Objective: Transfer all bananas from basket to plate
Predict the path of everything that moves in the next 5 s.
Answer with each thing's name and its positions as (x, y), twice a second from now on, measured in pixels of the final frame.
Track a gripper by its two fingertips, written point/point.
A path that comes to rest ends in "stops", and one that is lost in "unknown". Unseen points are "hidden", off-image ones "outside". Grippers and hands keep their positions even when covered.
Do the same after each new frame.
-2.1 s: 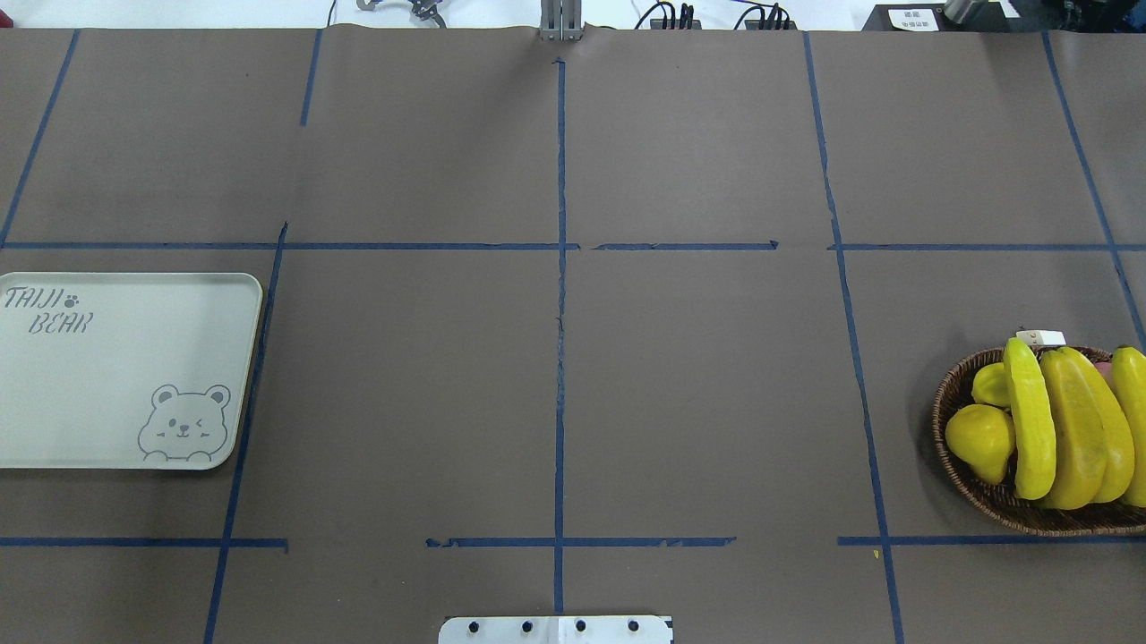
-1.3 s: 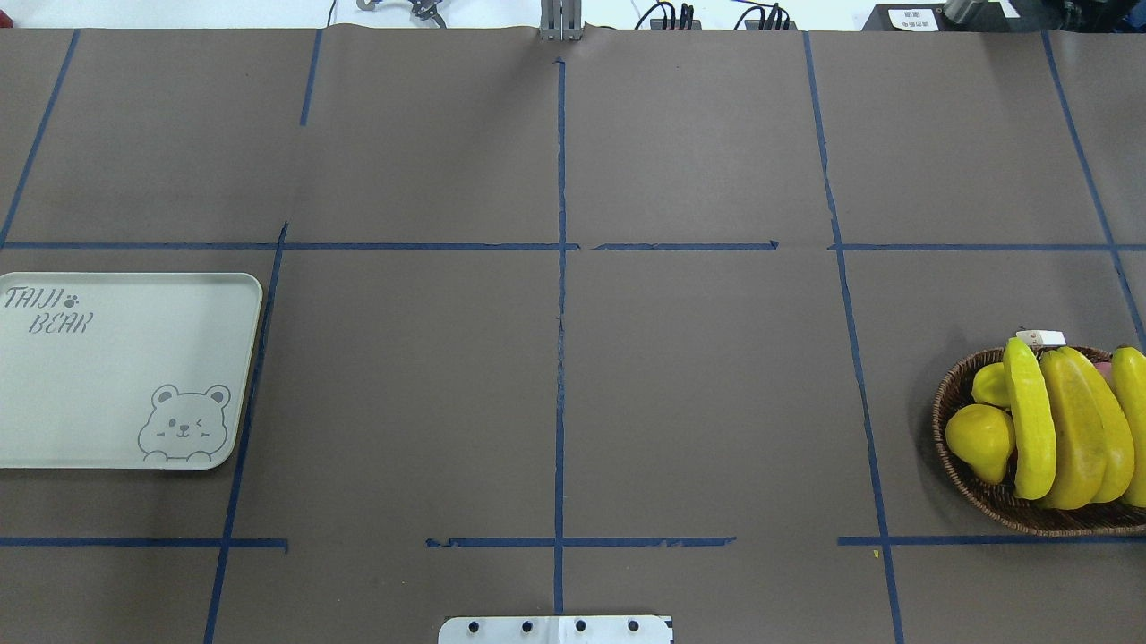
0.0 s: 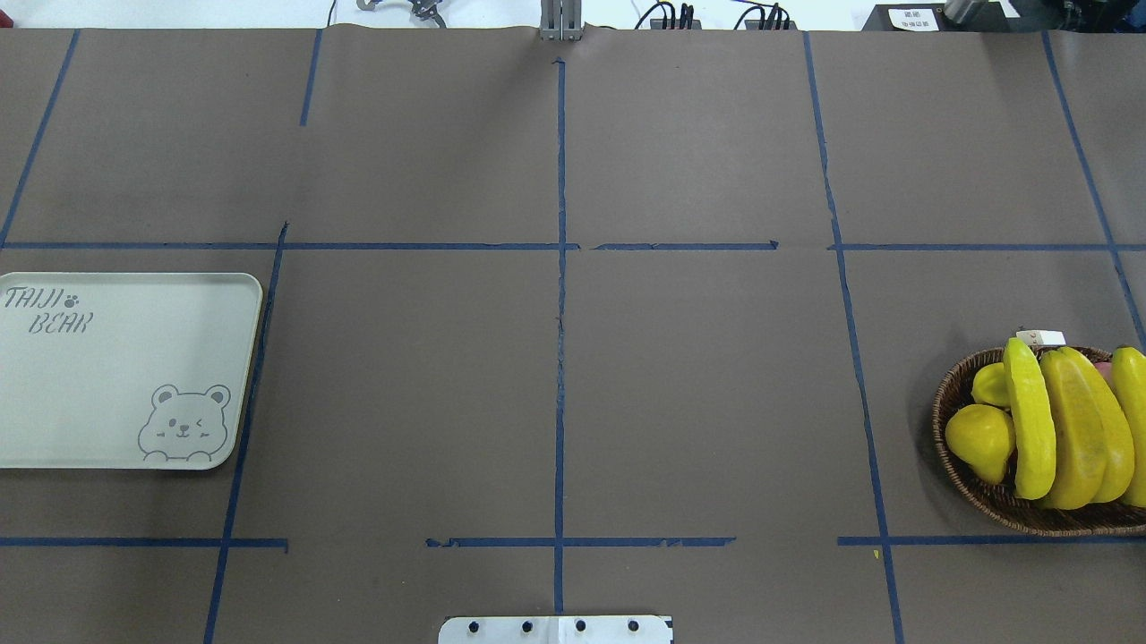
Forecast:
robot's right gripper: outside outside outside outside outside outside outside (1138, 463)/outside stops

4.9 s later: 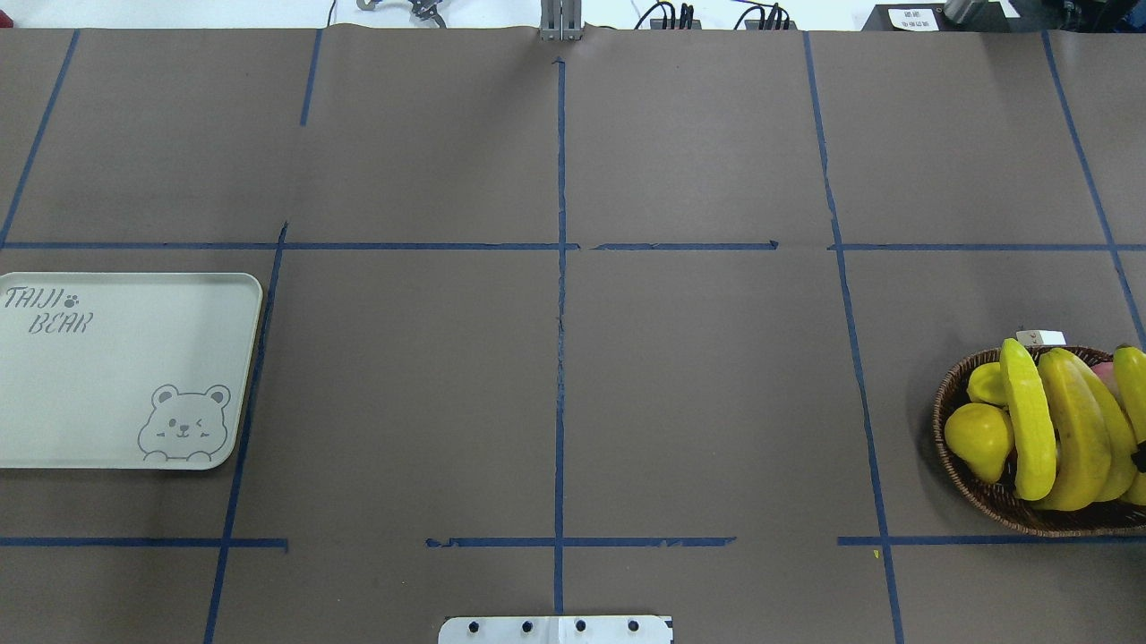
curved yellow banana: (1135, 426) (1133, 428) (1142, 425) (1087, 362) (1032, 298) (917, 267) (745, 267) (655, 288) (598, 314) (566, 335) (549, 342)
robot's left gripper: outside outside outside outside outside outside outside/(13, 185) (219, 195)/(267, 183) (357, 196)/(403, 159) (448, 241)/(496, 204) (496, 298)/(547, 265)
robot's right gripper: (1134, 463)/outside (1133, 466)/outside outside outside (1074, 343)/(1095, 342) (879, 283)/(903, 284) (711, 296)/(741, 299) (622, 319)/(656, 323) (572, 356)/(607, 359) (539, 376)/(575, 377) (526, 383)/(562, 383)

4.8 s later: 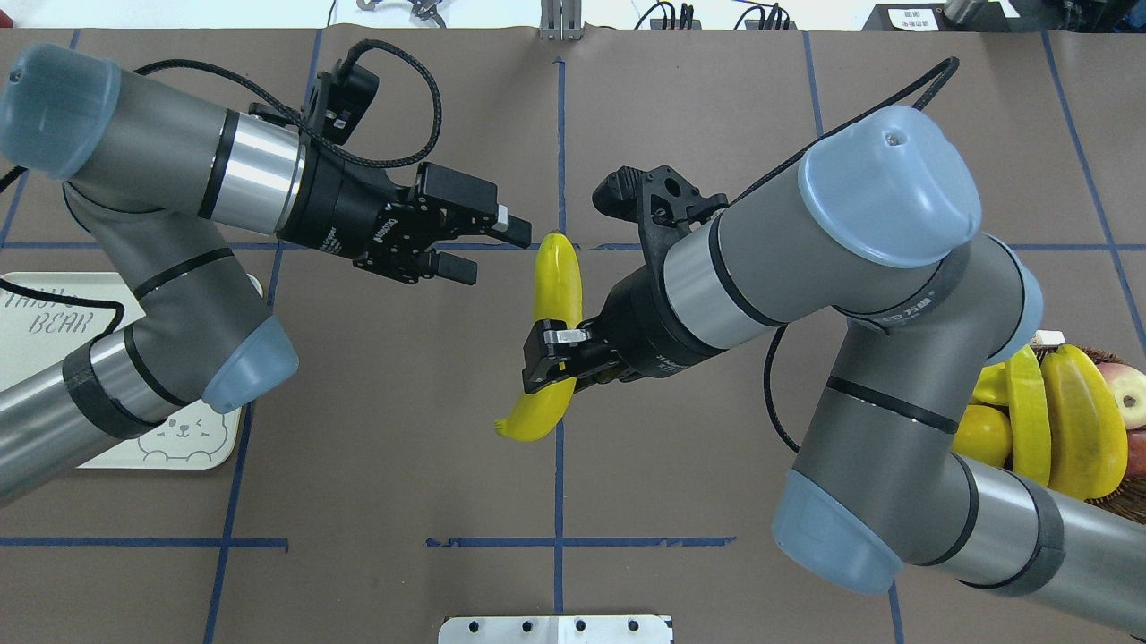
curved yellow banana: (552, 342) (547, 343) (543, 347) (540, 352) (530, 355) (425, 333) (320, 312) (155, 321) (68, 366) (25, 381) (23, 371)
robot's left gripper: (479, 273)/(530, 239) (514, 313)/(565, 281) (531, 327)/(581, 297) (553, 323)/(575, 310) (547, 325)/(570, 310) (521, 309)/(543, 293) (379, 254)/(401, 237) (164, 288)/(187, 276) (65, 337)/(90, 325) (24, 355)/(52, 346) (10, 349)/(38, 340)
robot's right gripper: (529, 382)/(565, 383) (524, 385)/(560, 384) (518, 389)/(554, 389) (516, 397)/(552, 396) (506, 397)/(563, 397) (507, 383)/(592, 385) (588, 318)/(665, 328) (642, 294)/(715, 308) (654, 292)/(727, 307) stops

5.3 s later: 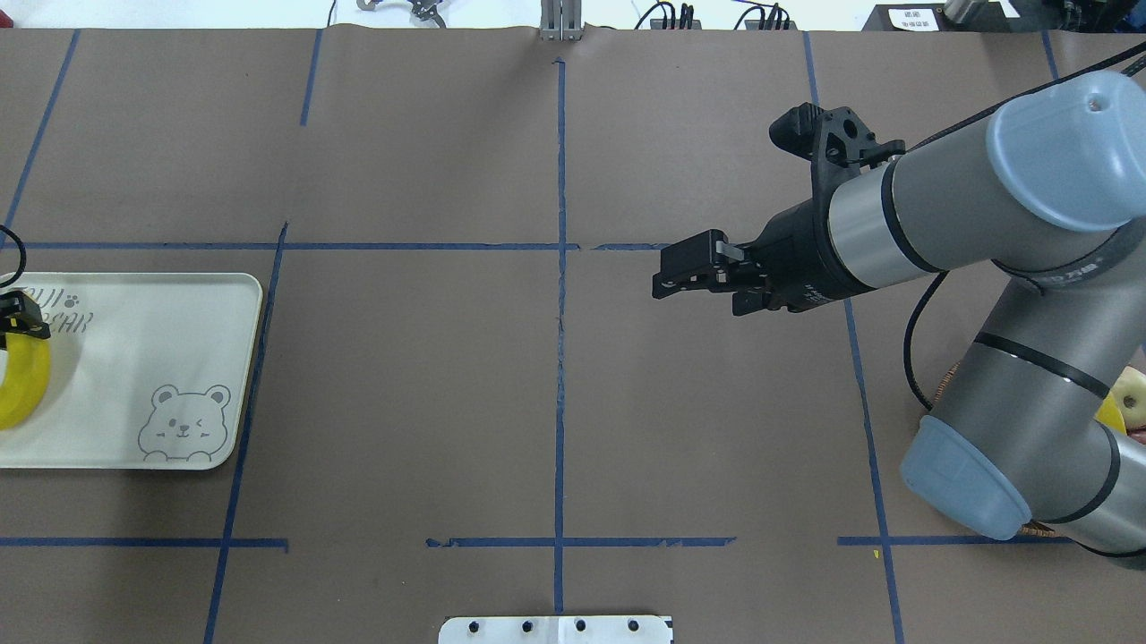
robot's left gripper: (13, 341)/(43, 331) outside/(37, 306) outside/(44, 272) (9, 262)/(78, 238) (34, 254)/(102, 229) (70, 258)/(136, 232) (88, 262)/(153, 236) stops
robot's right gripper: (657, 288)/(730, 304) (669, 289)/(742, 305) (783, 316)/(854, 335) (884, 361)/(959, 380) (941, 397)/(1030, 393) (968, 403)/(1057, 392) (976, 423)/(1060, 410) (977, 443)/(1059, 429) (990, 448)/(1065, 437) (1006, 452)/(1066, 443) (1010, 451)/(1060, 444)

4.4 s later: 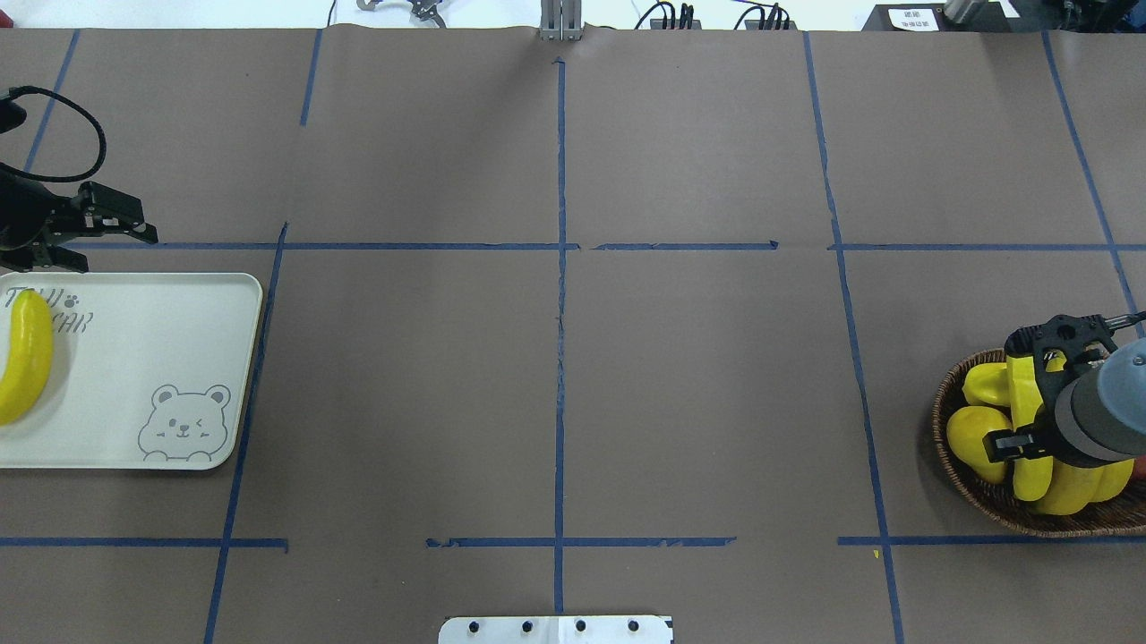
slender bright yellow banana: (1031, 420) (1033, 420) (1035, 419) (1037, 417) (977, 394) (911, 368) (834, 344) (723, 332) (632, 356) (590, 371) (587, 374)
robot's left gripper: (89, 263)/(154, 237) (89, 263)/(154, 237) (88, 263)/(154, 237) (88, 263)/(154, 237) (89, 264)/(155, 238) (117, 246)/(181, 219) (205, 215)/(262, 190) (362, 249)/(411, 211) (473, 266)/(523, 218) (539, 318)/(594, 273) (564, 353)/(617, 314)
robot's right gripper: (1002, 451)/(1068, 442) (1010, 451)/(1060, 444) (1016, 449)/(1053, 444) (1023, 449)/(1058, 444) (1034, 437)/(1070, 433) (946, 404)/(977, 399) (833, 372)/(862, 367) (722, 356)/(753, 353) (611, 399)/(642, 393) (580, 410)/(612, 403) (578, 413)/(609, 406)

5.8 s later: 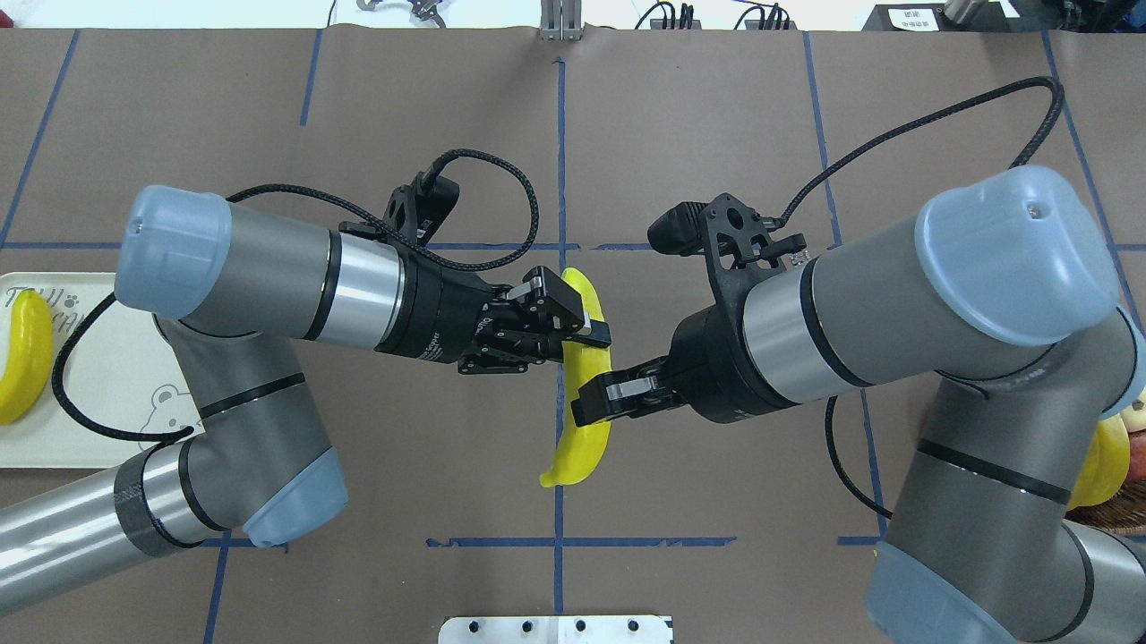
slender bright yellow banana: (584, 379) (570, 371) (481, 328) (312, 298) (114, 308) (62, 338) (60, 349) (65, 363) (66, 371) stops
robot's left gripper: (586, 353)/(607, 338) (579, 349)/(600, 334) (486, 297)/(506, 281) (307, 263)/(328, 251) (117, 286)/(140, 277) (56, 315)/(81, 307) (57, 324)/(82, 316) (63, 342)/(89, 334) (47, 349)/(85, 337) (35, 338)/(104, 318) (80, 314)/(146, 295)
robot's right gripper: (577, 413)/(609, 406) (561, 411)/(640, 396) (586, 381)/(665, 373) (633, 359)/(710, 355) (692, 339)/(767, 340) (706, 333)/(780, 335) (708, 332)/(782, 334) (713, 329)/(787, 332) (714, 327)/(788, 330) (749, 319)/(823, 325) (890, 311)/(967, 324)

